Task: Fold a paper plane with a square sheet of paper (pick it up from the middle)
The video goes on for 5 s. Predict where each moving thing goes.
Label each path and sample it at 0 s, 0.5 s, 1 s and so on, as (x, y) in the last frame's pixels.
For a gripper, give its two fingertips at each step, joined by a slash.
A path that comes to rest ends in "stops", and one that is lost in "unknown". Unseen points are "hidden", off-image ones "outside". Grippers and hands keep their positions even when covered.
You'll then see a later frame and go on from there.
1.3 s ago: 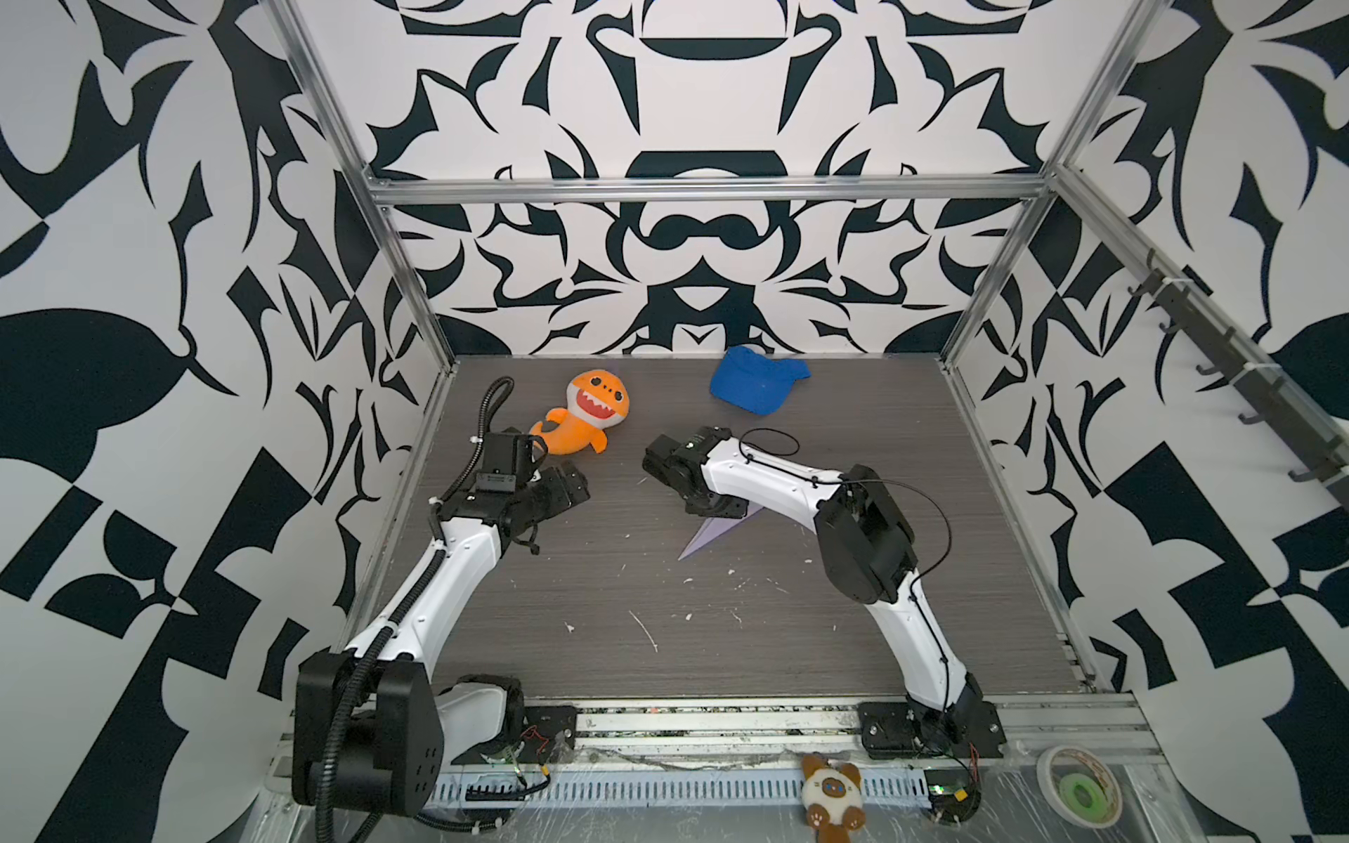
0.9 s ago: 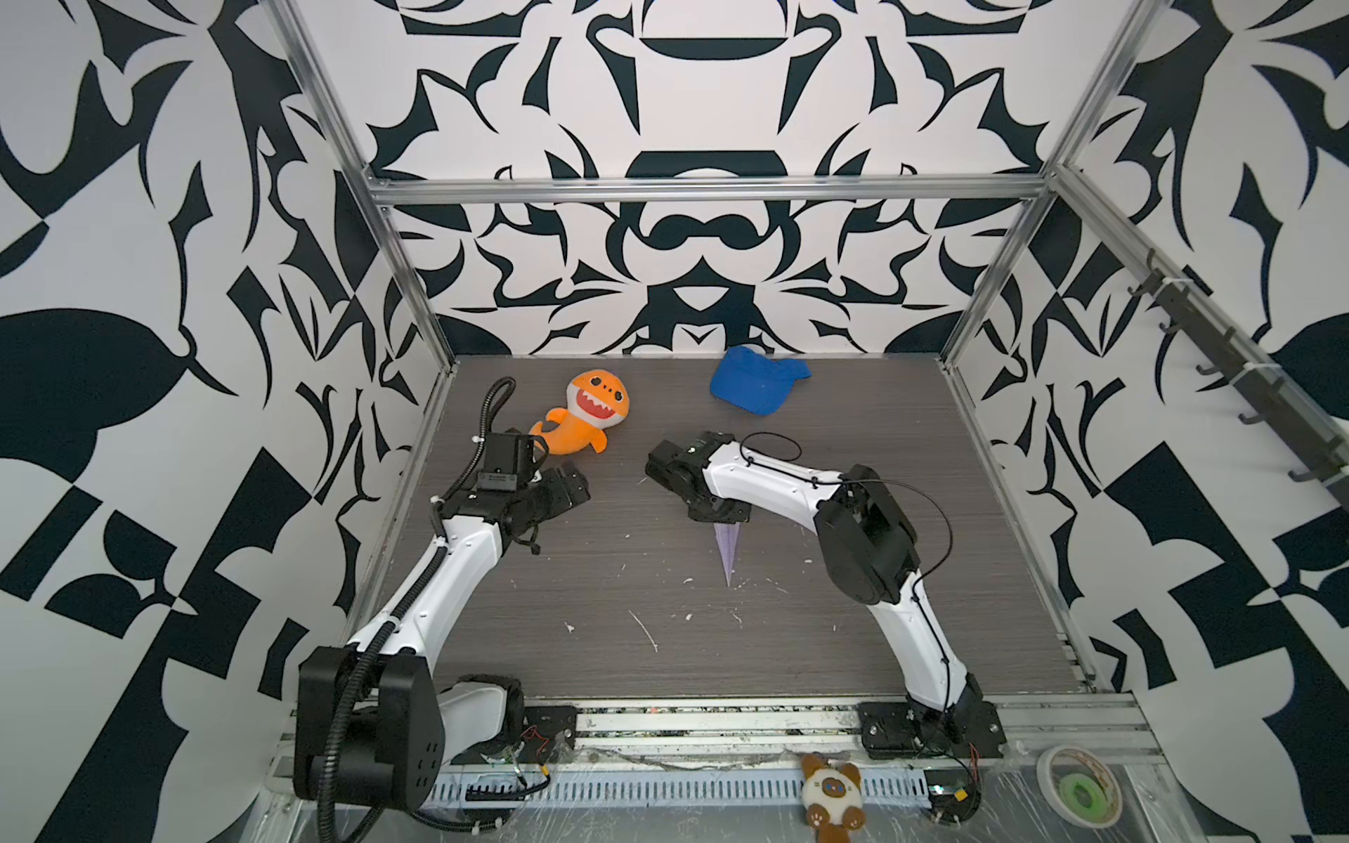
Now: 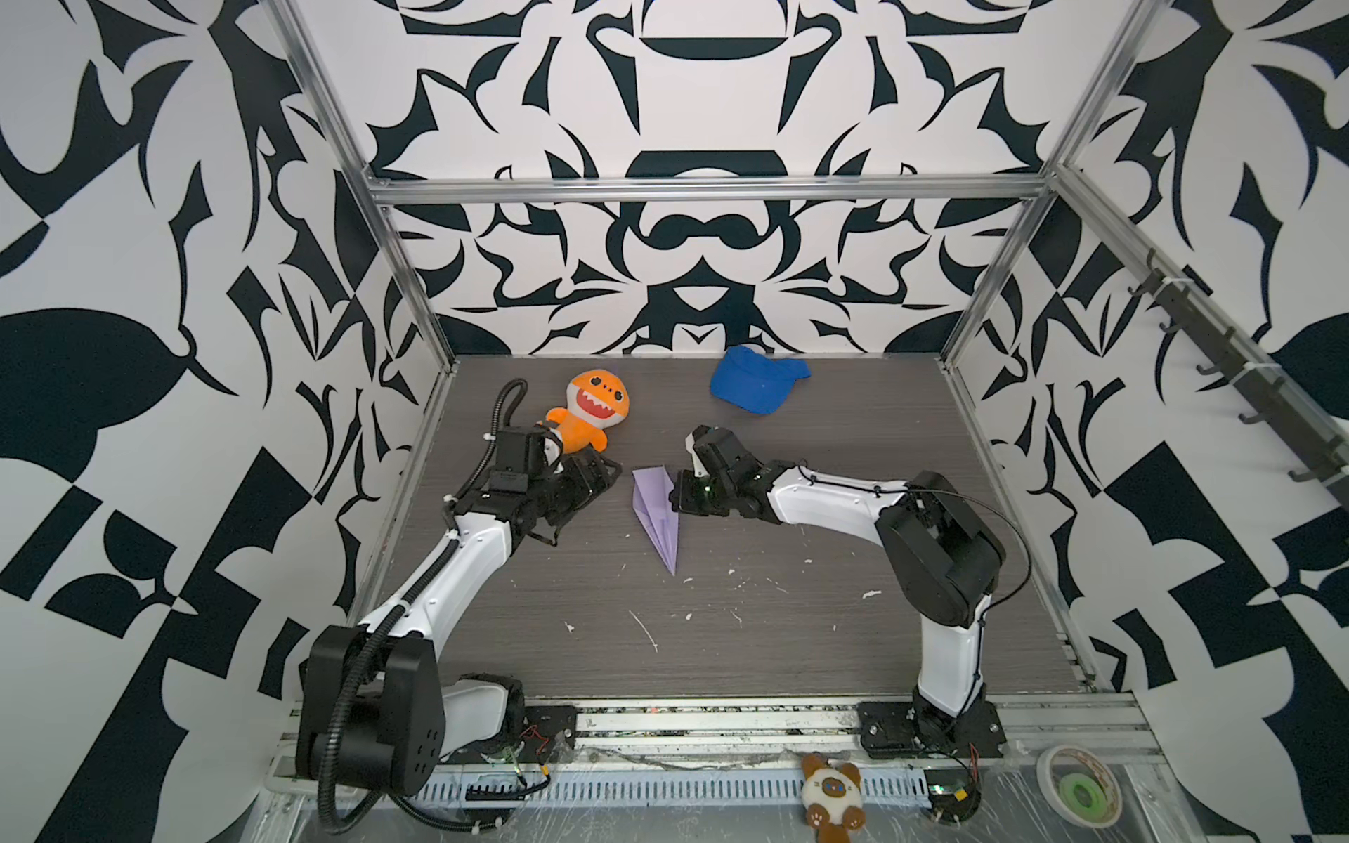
purple paper plane: (658, 512) (660, 516) (660, 516) (661, 515) (663, 514) (666, 516) (667, 517) (668, 518) (663, 519) (640, 522) (630, 529)
robot's left gripper: (589, 496)/(622, 470) (638, 517)/(660, 498) (643, 517)/(660, 503) (650, 521)/(668, 507) (652, 539)/(670, 526) (662, 535)/(680, 522) (664, 539)/(681, 529) (661, 534)/(671, 530) (668, 530)/(671, 529) (634, 528)/(637, 528) (624, 543)/(633, 542)
robot's right gripper: (671, 497)/(671, 497) (677, 505)/(677, 505) (676, 503)/(676, 503) (677, 502)/(677, 502) (679, 501)/(679, 501) (680, 504)/(680, 504) (680, 505)/(680, 505) (679, 505)/(679, 505) (682, 506)/(682, 506) (719, 471)/(752, 476) (736, 487)/(779, 489)

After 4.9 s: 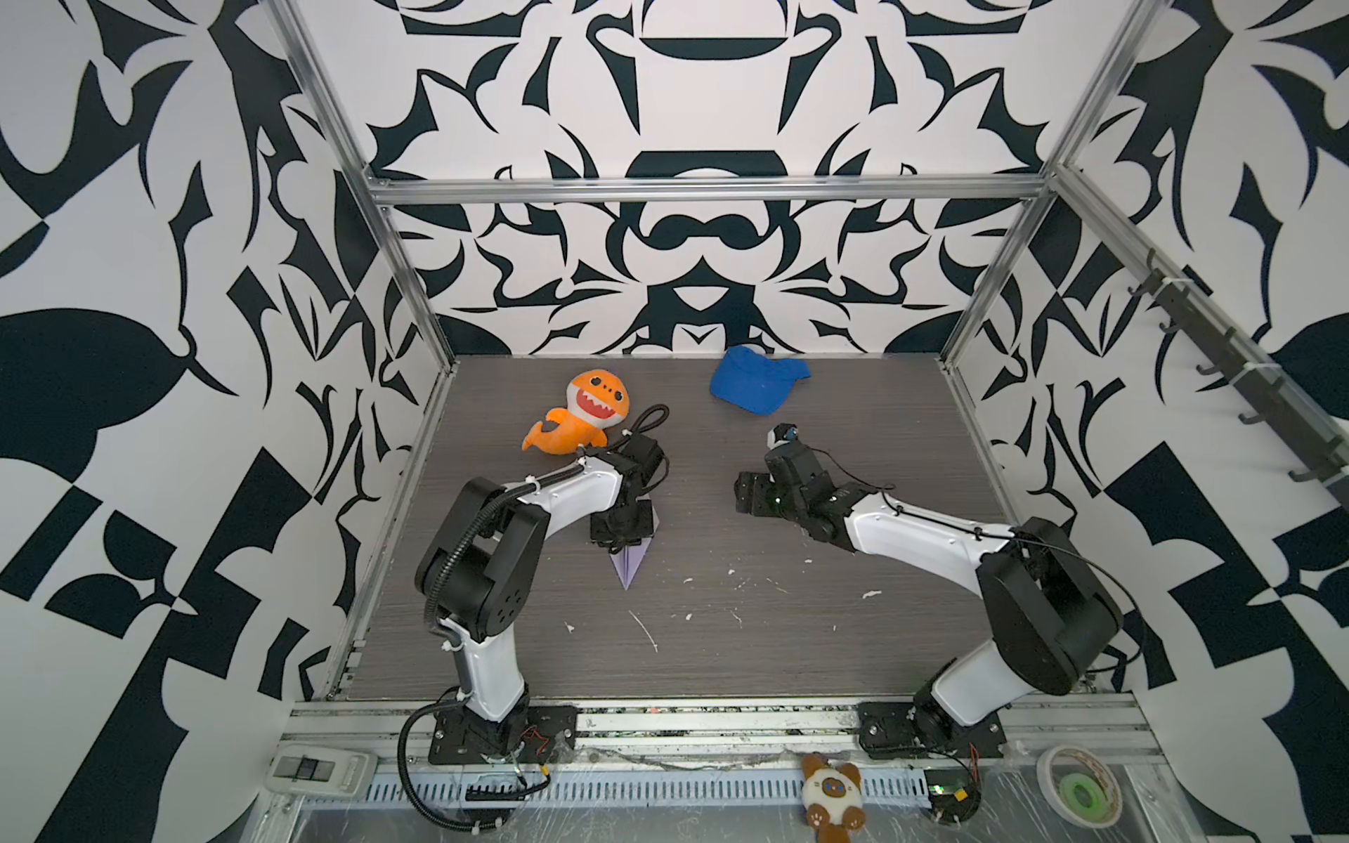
purple paper plane: (630, 529) (635, 520) (652, 509) (674, 499) (683, 493) stops
robot's left gripper: (624, 543)/(632, 542) (627, 542)/(630, 542) (677, 495)/(679, 495) (680, 504)/(685, 503) (678, 506)/(688, 504) (622, 453)/(663, 441) (458, 500)/(511, 469) (454, 519)/(507, 494) (468, 496)/(520, 479) (474, 488)/(525, 472) unknown
robot's right gripper: (736, 486)/(778, 489) (739, 489)/(781, 491) (766, 479)/(807, 485) (777, 493)/(817, 501) (773, 494)/(814, 502) (811, 423)/(866, 428) (881, 475)/(939, 486) (857, 480)/(911, 482) (839, 487)/(889, 484) (844, 485)/(894, 483) unknown

